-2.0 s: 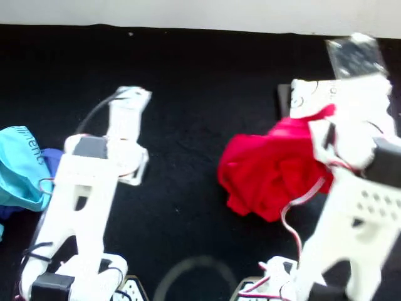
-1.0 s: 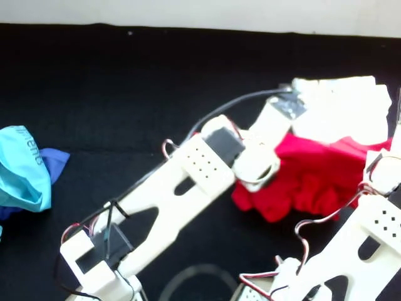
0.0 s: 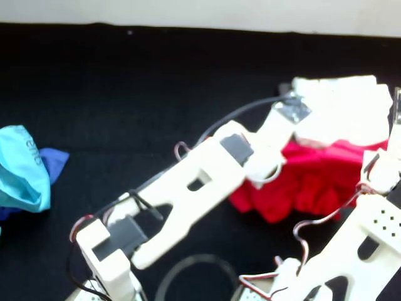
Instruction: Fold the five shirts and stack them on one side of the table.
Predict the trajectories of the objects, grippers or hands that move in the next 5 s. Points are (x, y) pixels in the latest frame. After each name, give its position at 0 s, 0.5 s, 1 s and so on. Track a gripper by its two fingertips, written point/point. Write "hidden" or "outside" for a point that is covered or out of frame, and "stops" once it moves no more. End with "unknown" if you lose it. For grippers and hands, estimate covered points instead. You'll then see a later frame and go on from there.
red T-shirt with bear print: (305, 176) (303, 177) (303, 176) (303, 176) (302, 176) (295, 167) (277, 144) (252, 133) (243, 158) (233, 183) (235, 199)
left gripper: (269, 152)/(283, 167) (258, 160)/(275, 177) (278, 171)/(288, 184) (274, 167)/(282, 178) (270, 164)/(277, 171) (240, 150)/(245, 154) (169, 119)/(175, 123) (110, 115)/(118, 119) (119, 164)/(126, 168) (128, 177)/(139, 187) (146, 165)/(164, 181)
right gripper: (382, 149)/(388, 152) (377, 153)/(383, 156) (377, 153)/(383, 156) (375, 154)/(381, 157) (373, 155)/(379, 159) (371, 137)/(377, 140) (368, 88)/(377, 91) (359, 65)/(368, 67) (342, 97)/(350, 99) (333, 161)/(340, 164) (355, 206)/(361, 210)

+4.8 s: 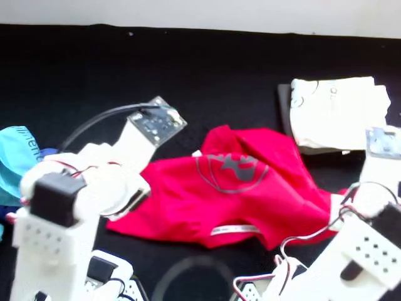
red T-shirt with bear print: (231, 194) (241, 206) (244, 205) stops
left gripper: (128, 176)/(145, 194) (171, 149)/(193, 161) (217, 140)/(238, 155) (243, 143)/(261, 161) (250, 150)/(266, 168) (252, 157)/(268, 176) (249, 142)/(261, 156) (251, 155)/(265, 170) (253, 158)/(267, 174) (257, 165)/(266, 175) (245, 147)/(250, 151)
right gripper: (347, 198)/(353, 201) (368, 219)/(373, 224) (369, 225)/(374, 230) (368, 225)/(373, 230) (367, 225)/(372, 230) (366, 224)/(370, 229) (366, 224)/(370, 229) (367, 223)/(371, 228) (367, 222)/(372, 227) (367, 222)/(372, 227) (368, 208)/(373, 213)

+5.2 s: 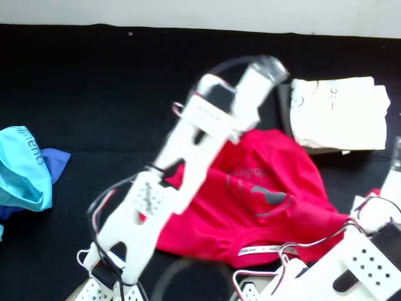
red T-shirt with bear print: (242, 201) (225, 192) (189, 186) (154, 191) (145, 198) (142, 198) (143, 198) (143, 198) (143, 199) (143, 201) (145, 203)
left gripper: (236, 132)/(241, 135) (148, 115)/(155, 118) (70, 123)/(76, 124) (15, 167)/(21, 166) (29, 189)/(37, 186) (104, 135)/(130, 139) (145, 127)/(171, 135) (157, 124)/(183, 131) (167, 141)/(190, 150) (167, 162)/(189, 172) (165, 174)/(185, 183)
right gripper: (368, 199)/(373, 203) (336, 186)/(343, 189) (306, 153)/(314, 154) (248, 128)/(256, 126) (218, 155)/(224, 152) (247, 187)/(254, 186) (258, 186)/(265, 185) (261, 186)/(268, 185) (261, 186)/(268, 185) (263, 185)/(270, 185) (274, 184)/(281, 184)

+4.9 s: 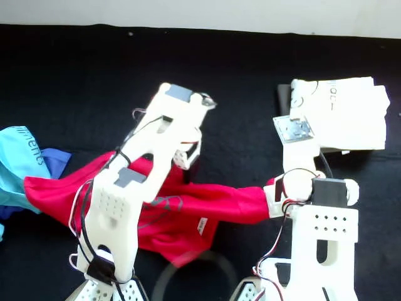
red T-shirt with bear print: (145, 203) (145, 203) (145, 204) (153, 208) (169, 206) (176, 209) (176, 211) (176, 214) (177, 217) stops
left gripper: (166, 173)/(187, 183) (163, 175)/(178, 183) (159, 178)/(168, 182) (149, 186)/(161, 191) (150, 160)/(169, 167) (173, 156)/(186, 161) (168, 165)/(185, 172) (164, 174)/(185, 183) (171, 185)/(192, 195) (187, 196)/(206, 209) (187, 196)/(206, 209)
right gripper: (274, 184)/(281, 184) (274, 184)/(281, 184) (275, 183)/(282, 183) (291, 185)/(297, 186) (313, 193)/(319, 195) (321, 198)/(328, 201) stops

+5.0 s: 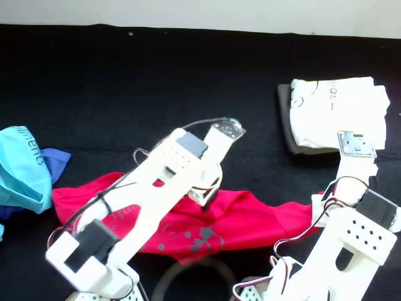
red T-shirt with bear print: (178, 219) (178, 219) (178, 219) (179, 219) (184, 211) (187, 201) (186, 197) (184, 194) stops
left gripper: (187, 196)/(206, 209) (190, 193)/(210, 206) (198, 196)/(211, 206) (205, 200)/(211, 205) (197, 176)/(202, 179) (190, 158)/(196, 161) (188, 152)/(196, 155) (185, 141)/(197, 145) (182, 130)/(197, 135) (176, 121)/(199, 126) (184, 129)/(206, 137)
right gripper: (321, 198)/(328, 201) (321, 198)/(328, 201) (321, 198)/(328, 201) (321, 198)/(328, 201) (320, 188)/(327, 191) (321, 165)/(327, 167) (319, 154)/(325, 155) (314, 154)/(320, 155) (310, 154)/(316, 155) stops

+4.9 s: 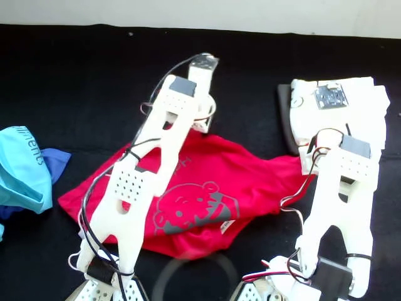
red T-shirt with bear print: (183, 191) (183, 191) (183, 191) (183, 191) (183, 190) (195, 175) (218, 148) (236, 129) (251, 123) (245, 126) (233, 132)
left gripper: (182, 129)/(204, 137) (191, 130)/(214, 137) (189, 131)/(211, 139) (188, 134)/(207, 140) (193, 128)/(203, 132) (171, 100)/(177, 102) (139, 80)/(146, 82) (104, 80)/(112, 82) (77, 84)/(86, 85) (53, 85)/(66, 87) (34, 74)/(49, 75)
right gripper: (310, 154)/(316, 155) (310, 154)/(316, 155) (310, 154)/(316, 155) (310, 154)/(316, 155) (310, 154)/(316, 155) (322, 128)/(328, 130) (341, 83)/(350, 85) (359, 53)/(373, 56) (385, 42)/(393, 48) (400, 49)/(400, 60) (400, 75)/(400, 88)

